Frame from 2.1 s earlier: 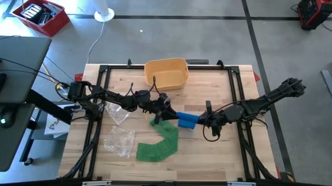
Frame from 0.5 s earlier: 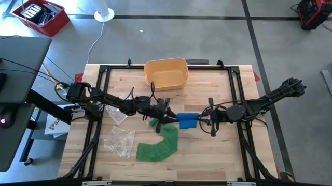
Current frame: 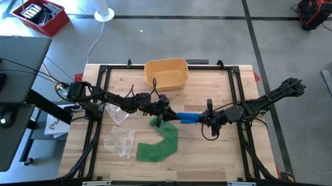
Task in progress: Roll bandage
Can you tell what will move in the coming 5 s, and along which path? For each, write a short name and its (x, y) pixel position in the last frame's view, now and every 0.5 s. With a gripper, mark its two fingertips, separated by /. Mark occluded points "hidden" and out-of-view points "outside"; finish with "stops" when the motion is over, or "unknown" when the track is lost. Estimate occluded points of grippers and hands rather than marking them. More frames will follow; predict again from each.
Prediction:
robot's left gripper: (180, 117)/(180, 118) (179, 118)/(179, 118) (177, 122)/(177, 123) (178, 121)/(177, 122) (179, 113)/(178, 117) (178, 115)/(178, 115) (177, 117)/(177, 117) (177, 125)/(177, 126) (178, 117)/(177, 120) stops

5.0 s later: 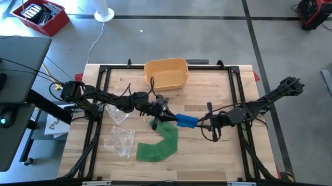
blue bandage: (187, 121) (186, 123) (186, 122) (187, 119) (187, 120) (187, 119) (187, 119) (187, 117) stops
robot's left gripper: (178, 119)/(178, 119) (177, 127)/(177, 127) (177, 126)/(177, 127) (179, 116)/(178, 120) (179, 118)/(179, 118) (179, 120)/(178, 121) (179, 124)/(178, 125) (180, 119)/(178, 124) (180, 116)/(179, 120) (180, 113)/(180, 117) (180, 112)/(180, 112)
robot's right gripper: (194, 126)/(193, 123) (194, 129)/(193, 122) (192, 122)/(192, 120) (192, 123)/(192, 123) (193, 125)/(193, 124) (194, 127)/(193, 121) (192, 121)/(191, 116) (191, 121)/(190, 115) (190, 121)/(190, 113) (190, 120)/(190, 113) (193, 123)/(193, 116)

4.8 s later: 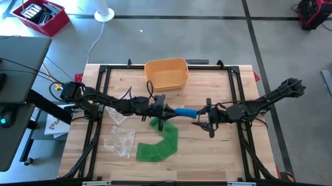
blue bandage: (186, 113) (187, 116) (188, 120) (189, 123) (189, 123) (190, 125) (190, 119) (189, 116) (187, 118) stops
robot's left gripper: (180, 113)/(180, 113) (179, 115)/(179, 115) (183, 127)/(183, 127) (187, 118)/(187, 118) (186, 117)/(186, 117) (185, 113)/(186, 113) (185, 116)/(185, 116) (187, 119)/(187, 120) (181, 117)/(181, 117) stops
robot's right gripper: (191, 123)/(190, 116) (195, 125)/(195, 118) (208, 150)/(205, 143) (198, 143)/(197, 136) (189, 135)/(189, 130) (189, 146)/(189, 146) (192, 145)/(192, 145) (197, 130)/(197, 130) (200, 130)/(200, 125) (194, 128)/(194, 121) (193, 123)/(194, 117)

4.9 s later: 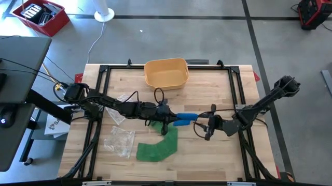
blue bandage: (186, 119) (187, 120) (189, 123) (190, 123) (190, 124) (188, 121) (191, 116) (191, 121) (188, 119) (187, 117) (189, 131)
robot's left gripper: (181, 119)/(181, 119) (182, 120)/(182, 121) (183, 122)/(182, 127) (183, 123)/(182, 131) (183, 124)/(183, 127) (183, 119)/(183, 120) (186, 116)/(186, 116) (186, 121)/(186, 121) (183, 113)/(183, 113) (183, 111)/(183, 112) (183, 109)/(185, 112)
robot's right gripper: (193, 122)/(194, 117) (192, 125)/(193, 120) (195, 123)/(195, 122) (195, 120)/(195, 120) (195, 122)/(195, 121) (201, 125)/(200, 119) (198, 139)/(197, 134) (195, 148)/(193, 142) (190, 133)/(189, 127) (187, 126)/(187, 124) (190, 139)/(190, 139)

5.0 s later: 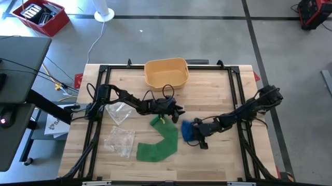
blue bandage: (189, 131) (188, 135) (189, 128) (190, 121) (191, 121) (193, 130) (193, 128) (193, 128) (193, 129) stops
robot's left gripper: (183, 109)/(185, 112) (187, 118)/(187, 125) (188, 118)/(188, 124) (186, 110)/(187, 117) (184, 113)/(185, 119) (191, 124)/(191, 131) (186, 112)/(188, 118) (185, 109)/(187, 115) (183, 105)/(186, 108) (186, 109)/(187, 111) (192, 117)/(192, 119)
robot's right gripper: (190, 139)/(190, 139) (189, 138)/(189, 138) (193, 135)/(193, 135) (194, 117)/(194, 117) (194, 130)/(194, 130) (194, 137)/(194, 137) (195, 141)/(195, 141) (196, 142)/(196, 142) (199, 156)/(199, 156) (193, 146)/(193, 146) (191, 143)/(191, 143)

